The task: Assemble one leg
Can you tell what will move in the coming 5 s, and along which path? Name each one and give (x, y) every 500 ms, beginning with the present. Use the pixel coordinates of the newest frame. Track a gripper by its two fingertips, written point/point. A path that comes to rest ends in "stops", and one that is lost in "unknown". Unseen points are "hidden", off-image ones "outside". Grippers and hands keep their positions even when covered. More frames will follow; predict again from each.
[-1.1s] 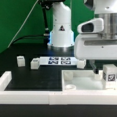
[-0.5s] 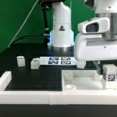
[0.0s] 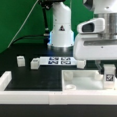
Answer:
gripper: (104, 74)/(115, 74) (103, 73)/(111, 75) (104, 72)/(110, 76) (100, 71)/outside (98, 75)/outside (101, 75)/(116, 74) (102, 75)/(113, 75) (104, 73)/(112, 76) (104, 73)/(108, 77) (102, 70)/(116, 78) (95, 72)/outside

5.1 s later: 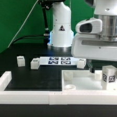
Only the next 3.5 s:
gripper: (95, 73)/outside (98, 74)/outside (104, 74)/(114, 74) (105, 72)/(114, 75) (109, 71)/(113, 75) (109, 71)/(111, 76) (109, 70)/(111, 78) (109, 70)/(112, 79)

